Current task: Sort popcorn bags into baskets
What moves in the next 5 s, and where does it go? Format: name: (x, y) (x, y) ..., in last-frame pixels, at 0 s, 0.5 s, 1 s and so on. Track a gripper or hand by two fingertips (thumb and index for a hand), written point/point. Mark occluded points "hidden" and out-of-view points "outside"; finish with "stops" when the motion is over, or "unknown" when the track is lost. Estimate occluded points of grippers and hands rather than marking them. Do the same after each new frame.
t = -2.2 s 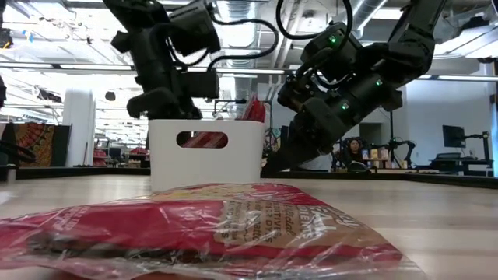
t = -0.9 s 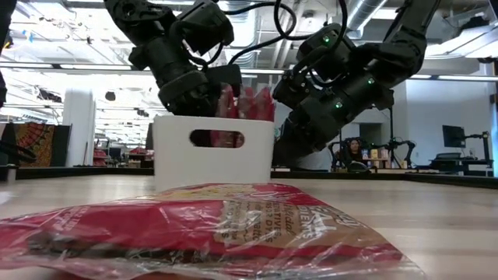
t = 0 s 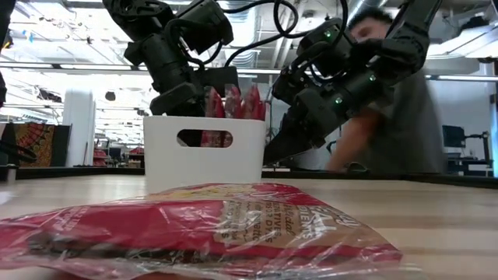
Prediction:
white plastic basket: (205, 154) (195, 155) stops
red popcorn bag: (212, 132) (205, 131) (197, 131) stops
red popcorn bag: (230, 131) (221, 131) (214, 131) stops
red popcorn bag: (250, 132) (240, 132) (234, 131) stops
robot's left gripper: (221, 168)/(221, 168) (213, 162)/(213, 162) (210, 156)/(210, 156) (206, 155)/(206, 155) (210, 151)/(210, 151) (211, 146)/(211, 146) (197, 126)/(197, 126) (183, 87)/(183, 87) (162, 93)/(162, 91) stops
robot's right gripper: (254, 158)/(254, 158) (254, 155)/(254, 155) (250, 151)/(250, 152) (266, 163)/(265, 163) (271, 158)/(271, 158) (282, 166)/(282, 166) (296, 129)/(295, 130) (317, 52)/(317, 53) (322, 60)/(322, 60) (326, 65)/(325, 66) (330, 70)/(329, 71)

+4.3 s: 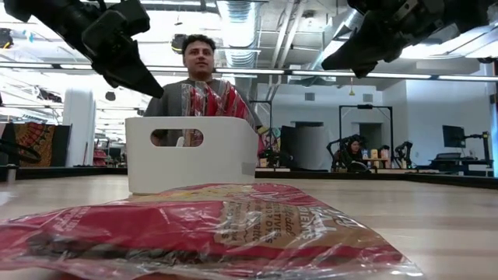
hand on the right: outside outside (345, 97)/(358, 89) (333, 91)/(343, 83) outside outside outside outside outside outside outside
robot's left gripper: (163, 92)/(163, 90) (164, 92)/(165, 90) (165, 91)/(165, 89) (165, 90)/(166, 89) (159, 97)/(160, 96) (159, 102)/(160, 101) (171, 115)/(172, 115) (177, 106)/(178, 106) stops
robot's right gripper: (323, 63)/(322, 64) (327, 68)/(326, 69) (332, 72)/(331, 73) (330, 89)/(327, 91) (349, 99)/(348, 101) (410, 117)/(405, 124) outside outside outside (496, 197)/(495, 197) (431, 135)/(430, 136)

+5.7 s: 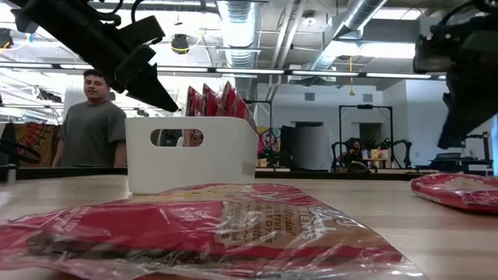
red popcorn bag: (468, 192) (463, 191) (457, 190) (451, 189) (450, 191) (441, 190) (405, 187) (402, 187) (380, 163) (313, 58) (280, 2)
robot's left gripper: (176, 106)/(178, 106) (176, 106)/(178, 106) (176, 107)/(177, 106) (175, 105)/(177, 105) (168, 105)/(170, 105) (168, 104)/(170, 104) (171, 98)/(173, 97) (170, 96)/(172, 95) (177, 87)/(179, 85) (204, 38)/(208, 29) (224, 29)/(230, 4)
robot's right gripper: (441, 145)/(440, 149) (465, 188)/(461, 188) (454, 193)/(453, 193) (430, 136)/(432, 139) (495, 176)/outside (435, 173)/(452, 187) (414, 172)/(419, 175) (411, 173)/(426, 187) (405, 175)/(406, 176) (336, 41)/(336, 41) outside

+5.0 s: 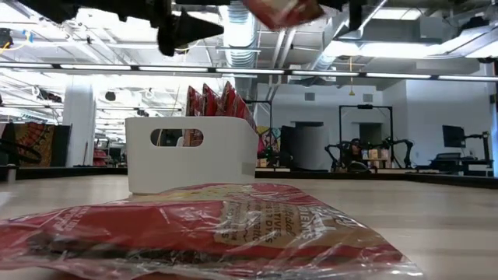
red popcorn bag: (280, 2) (261, 13) (245, 19) hidden hidden hidden (196, 5) (217, 28) (245, 57) stops
robot's left gripper: (224, 29)/(230, 4) (237, 37)/(244, 19) (234, 27)/(234, 25) outside outside outside (177, 22)/(176, 3) (156, 50)/(157, 39) (201, 39)/(201, 34) (225, 28)/(226, 20) (231, 32)/(232, 26)
robot's right gripper: outside (276, 4)/(276, 5) outside outside outside outside (220, 7)/(220, 6) (244, 27)/(244, 27) (266, 58)/(266, 58) stops

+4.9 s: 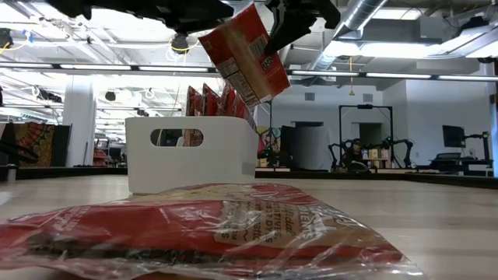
red popcorn bag: (244, 56) (243, 56) (211, 62) (188, 59) (189, 40) (195, 30) (192, 45) (185, 84) (192, 111) (195, 115) (182, 126)
robot's left gripper: (231, 24)/(233, 16) (231, 43)/(231, 43) (214, 33)/(214, 33) (165, 35)/(165, 35) outside outside outside (152, 9)/(158, 4) (171, 81)/(177, 79) (192, 105)/(199, 102) (195, 112)/(201, 109)
robot's right gripper: (265, 55)/(265, 54) (261, 51)/(261, 51) (258, 49)/(255, 47) (235, 26)/(232, 26) (224, 4)/(219, 7) (215, 13)/(215, 13) (221, 25)/(221, 25) (198, 69)/(198, 69) (209, 92)/(209, 92) (220, 95)/(219, 94) (210, 102)/(200, 99)

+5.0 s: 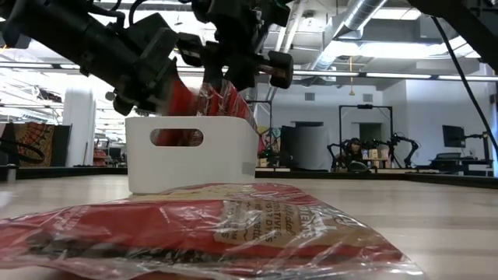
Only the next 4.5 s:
robot's left gripper: (195, 112)/(201, 109) (191, 117)/(198, 114) (161, 92)/(165, 87) (58, 115)/(49, 102) outside outside outside outside outside outside
robot's right gripper: (210, 102)/(200, 99) (212, 91)/(197, 86) (255, 59)/(250, 61) (275, 57)/(274, 57) (287, 69)/(287, 70) (283, 95)/(283, 96) (270, 73)/(270, 73) (271, 60)/(271, 60) (247, 30)/(247, 32) (252, 46)/(254, 49)

